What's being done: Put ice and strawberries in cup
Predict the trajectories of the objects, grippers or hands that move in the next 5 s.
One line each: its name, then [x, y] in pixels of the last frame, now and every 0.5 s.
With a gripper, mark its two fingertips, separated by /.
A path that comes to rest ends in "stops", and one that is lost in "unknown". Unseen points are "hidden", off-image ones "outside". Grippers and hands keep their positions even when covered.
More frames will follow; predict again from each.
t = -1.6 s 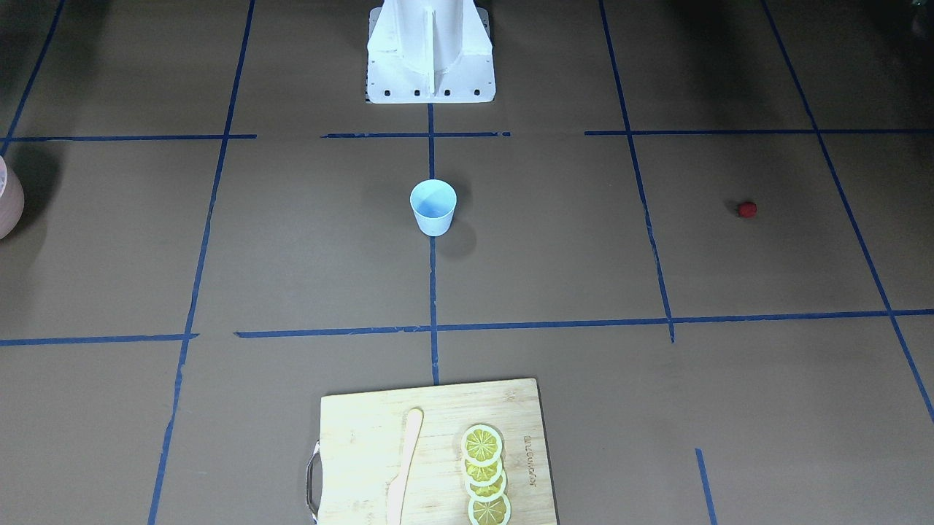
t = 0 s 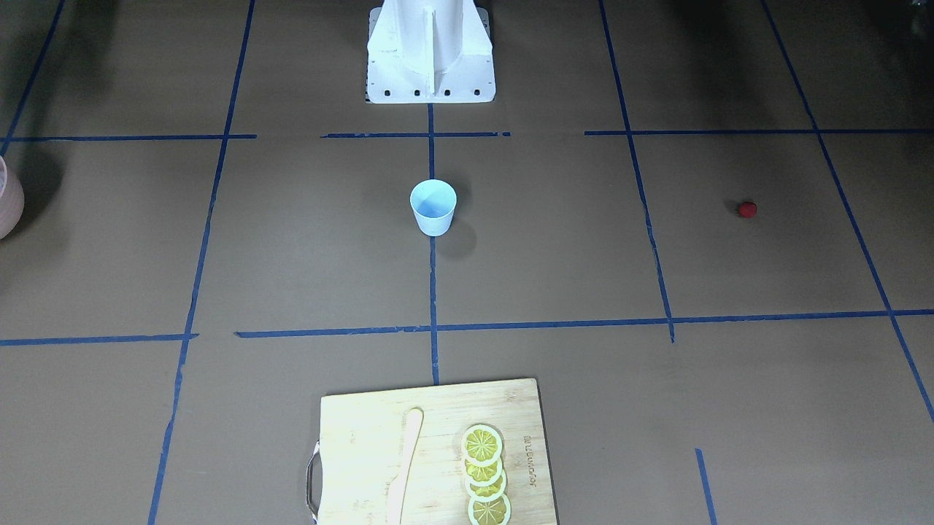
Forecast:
clear ice cube: hidden hidden hidden hidden hidden hidden hidden [177, 230] [278, 214] [392, 195] [437, 196]
robot's right gripper: outside outside outside outside outside outside outside [155, 235]/[137, 238] [348, 200]/[332, 201] [432, 186]/[417, 186] [443, 193]/[428, 193]

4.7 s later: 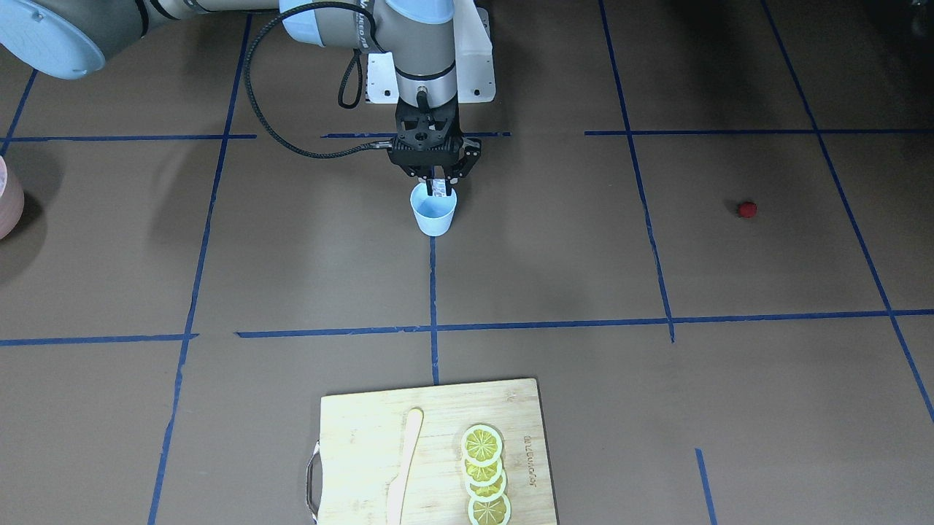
clear ice cube: [438, 188] [436, 201] [434, 214] stops
robot's right gripper: [443, 189]/[428, 189] [443, 194]/[427, 194] [460, 189]/[410, 188] [406, 214]/[349, 215] [243, 211]/[180, 221] [62, 189]/outside outside outside outside outside outside

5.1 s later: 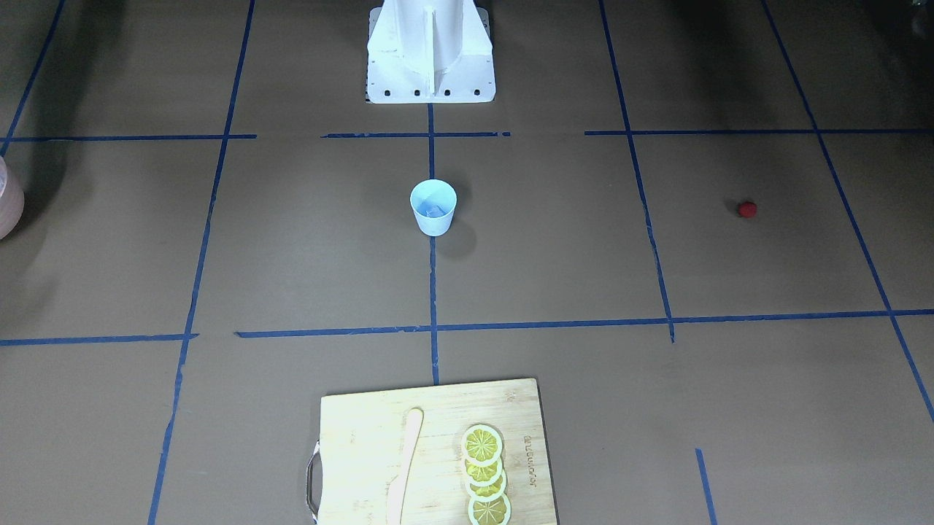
robot's right gripper: outside outside outside outside outside outside outside [31, 189]/[9, 192] [193, 195]/[174, 196] [338, 173]/[319, 173] [413, 171]/[396, 169]

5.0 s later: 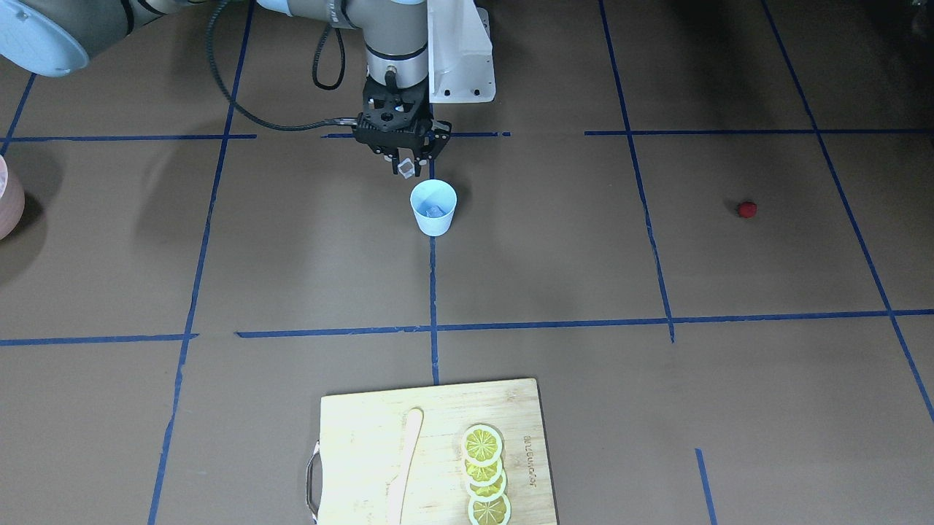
clear ice cube: [407, 169] [425, 179] [432, 190] [433, 201] [433, 211] stops
robot's right gripper: [412, 171]/[395, 169] [435, 183]/[418, 181] [436, 188]/[419, 186] [451, 186]/[404, 183] [427, 184]/[373, 183] [308, 184]/[247, 190] [135, 180]/[65, 196] outside outside outside outside

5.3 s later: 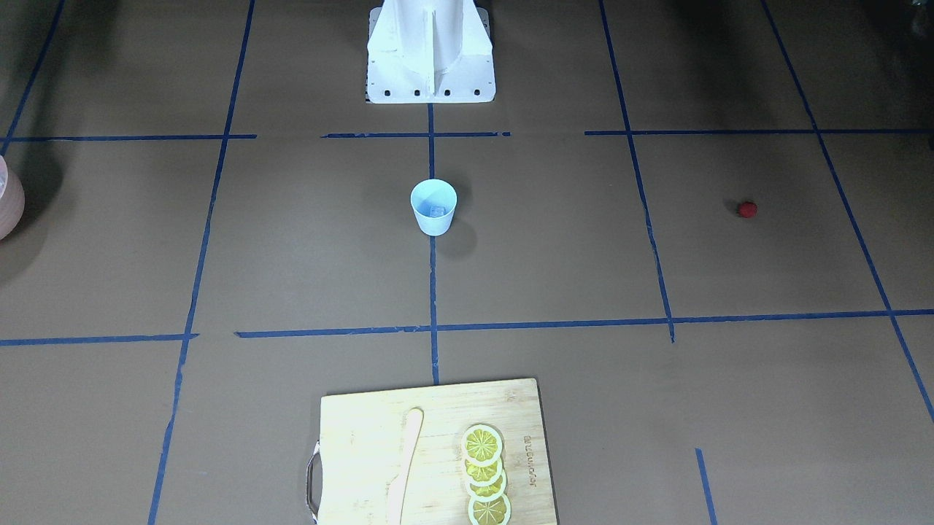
robot's right gripper: outside outside outside outside outside outside outside outside outside outside [132, 218]/[116, 221]

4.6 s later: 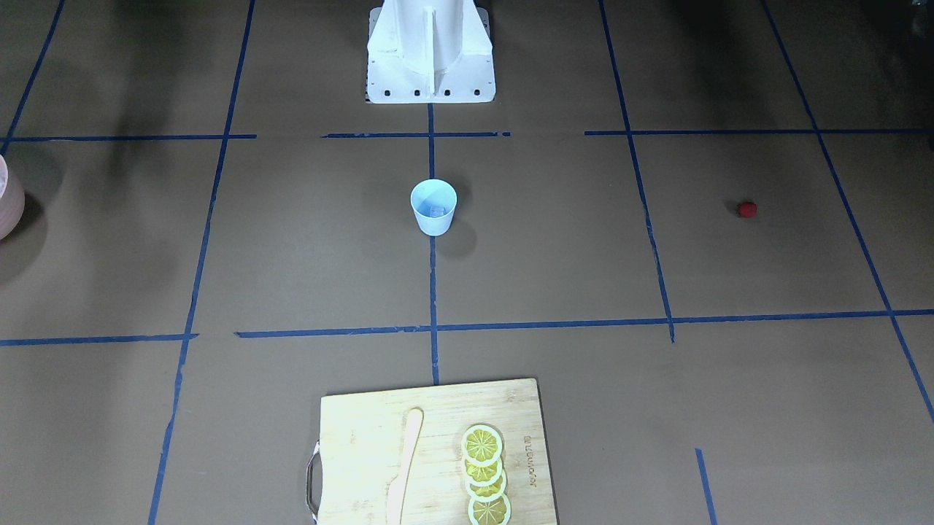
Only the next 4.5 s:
clear ice cube: hidden hidden [355, 197] [372, 200] [397, 203] [422, 207] [432, 209] stops
robot's left gripper: outside/[931, 146] outside/[931, 146] outside/[931, 146] outside/[931, 147] outside/[931, 147] outside/[931, 147] outside/[931, 147] outside/[931, 147] outside outside
robot's right gripper: outside [156, 217]/[141, 221] [326, 201]/[312, 202] [428, 198]/[415, 198] [438, 197]/[425, 196] [443, 193]/[422, 192] [457, 188]/[405, 186] [437, 202]/[383, 199] [328, 244]/[264, 249] [112, 254]/[38, 274]

